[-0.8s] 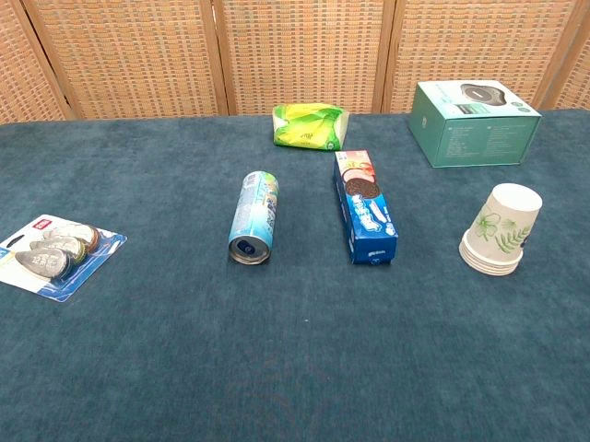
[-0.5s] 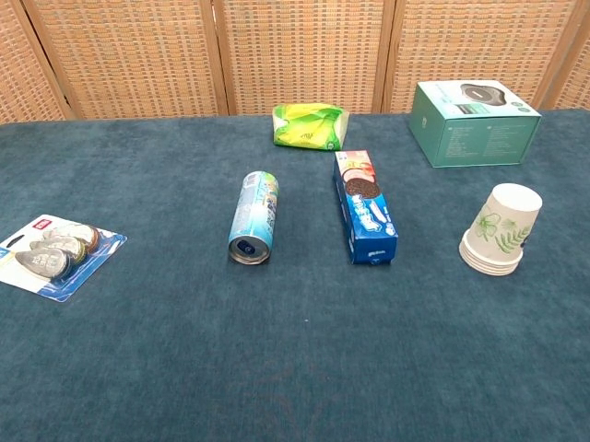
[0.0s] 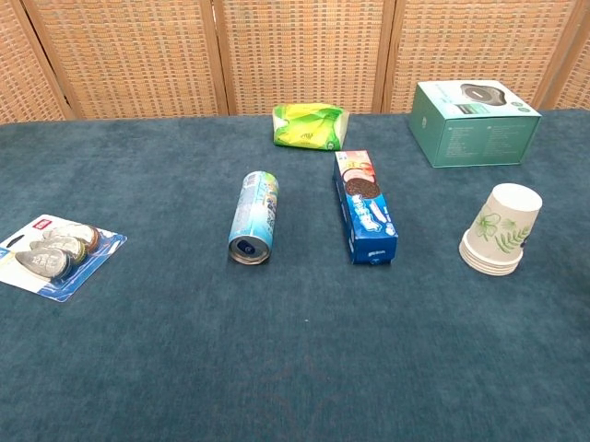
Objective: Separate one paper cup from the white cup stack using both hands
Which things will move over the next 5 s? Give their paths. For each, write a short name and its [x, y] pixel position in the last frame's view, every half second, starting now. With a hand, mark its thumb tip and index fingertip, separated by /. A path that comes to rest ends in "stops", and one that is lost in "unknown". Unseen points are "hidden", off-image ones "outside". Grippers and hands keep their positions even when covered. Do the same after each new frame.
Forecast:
white paper cup with leaf print: [501, 225] [501, 225] [498, 224] [484, 191] [431, 135] [347, 116] [318, 114] [327, 105] [332, 98] [340, 93] [347, 91]
stack of white paper cups: [497, 233] [497, 233] [495, 232] [478, 201] [421, 145] [336, 124] [306, 120] [315, 111] [320, 103] [327, 96] [327, 96]
left robot hand: outside outside outside outside outside [74, 127]/[108, 1] [180, 122]/[217, 14] [241, 120]/[269, 32] [277, 106]/[303, 27] [289, 85]/[305, 36] [288, 79]/[289, 64]
right robot hand: outside outside [522, 234]/[489, 186] [503, 201]/[484, 152] [451, 140]/[443, 95] [365, 114]/[371, 89] [331, 109]/[345, 98] [339, 99]/[353, 93] [345, 92]/[358, 87] [351, 90]/[364, 86] [358, 89]/[371, 85]

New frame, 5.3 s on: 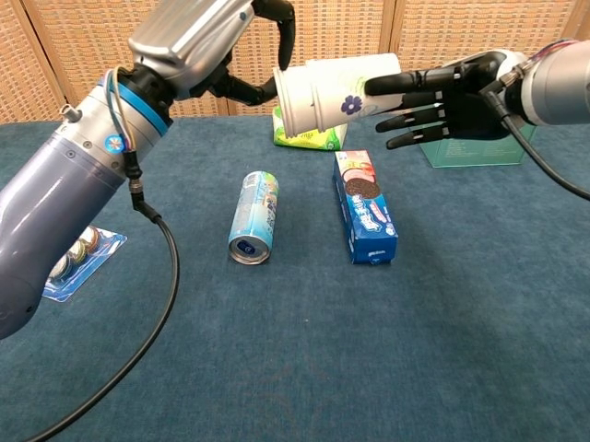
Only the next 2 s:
white paper cup with leaf print: [353, 89] [408, 72] [465, 111] [498, 164] [470, 191]
stack of white paper cups: [324, 97] [248, 70] [168, 112] [110, 188] [135, 203]
left robot hand: [284, 79]/[283, 68] [208, 52]/[206, 39] [132, 90]/[134, 77] [84, 157]/[99, 139] [101, 157]/[150, 104]
right robot hand: [365, 87]/[378, 83] [421, 69]/[435, 64] [479, 117]/[484, 81] [529, 171]/[513, 115] [563, 186]/[517, 91]

